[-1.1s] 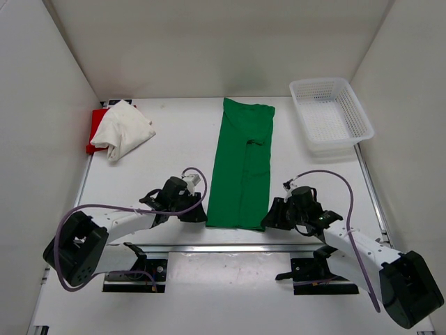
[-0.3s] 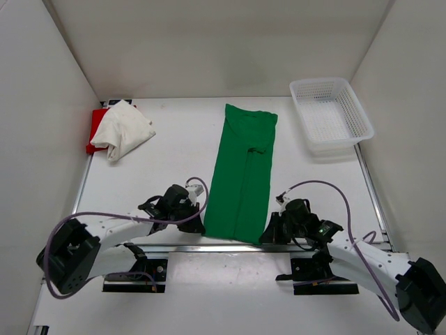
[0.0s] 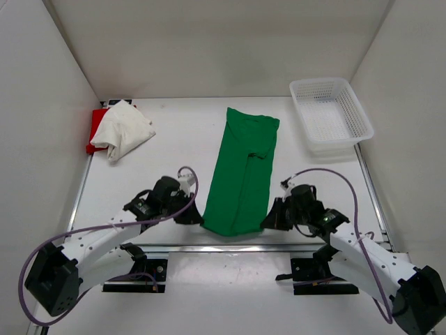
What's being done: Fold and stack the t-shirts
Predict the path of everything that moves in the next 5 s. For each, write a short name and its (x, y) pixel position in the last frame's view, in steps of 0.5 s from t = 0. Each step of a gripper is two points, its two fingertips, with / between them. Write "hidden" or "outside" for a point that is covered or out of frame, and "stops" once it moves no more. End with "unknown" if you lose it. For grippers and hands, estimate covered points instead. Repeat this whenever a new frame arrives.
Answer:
green t-shirt: (242, 174) (245, 161) (247, 154) (247, 154) (243, 159) (235, 172) (235, 172) (235, 174) (231, 184) (229, 172) (228, 159)
robot's left gripper: (203, 220)/(203, 220) (217, 157)/(217, 157) (221, 152)/(221, 152) (219, 149)/(221, 148) (220, 184)/(221, 183) (211, 199)/(214, 198) (205, 210)/(213, 209) (210, 213)/(212, 213) (203, 224)/(203, 224) (201, 165)/(201, 165) (201, 139)/(201, 139)
robot's right gripper: (261, 225)/(262, 225) (273, 171)/(275, 171) (275, 164)/(276, 165) (269, 155)/(273, 156) (253, 177)/(254, 177) (260, 204)/(261, 204) (266, 210)/(273, 212) (267, 214)/(269, 215) (261, 231)/(262, 231) (262, 163)/(263, 164) (257, 137)/(258, 137)

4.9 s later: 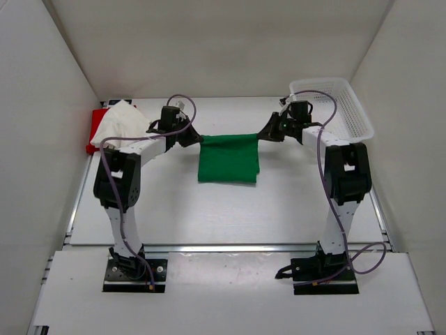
green t-shirt: (229, 158) (227, 160) (225, 161) (225, 163) (224, 163) (223, 163) (223, 163) (229, 153) (185, 138) (126, 131) (124, 132)
robot's left gripper: (202, 139)/(202, 139) (195, 127)/(200, 124) (208, 175)/(212, 172) (211, 158)/(215, 155) (200, 148)/(203, 143) (187, 140)/(198, 130) (190, 169)/(200, 163) (216, 159)/(216, 159) (185, 104)/(185, 104) (115, 153)/(122, 136) (110, 163)/(122, 147)
robot's right gripper: (257, 136)/(258, 137) (255, 136)/(257, 137) (247, 177)/(248, 177) (245, 154)/(246, 154) (243, 149)/(244, 149) (235, 142)/(240, 144) (231, 148)/(239, 148) (248, 164)/(255, 165) (255, 177)/(261, 179) (240, 192)/(253, 193) (238, 208)/(252, 205)

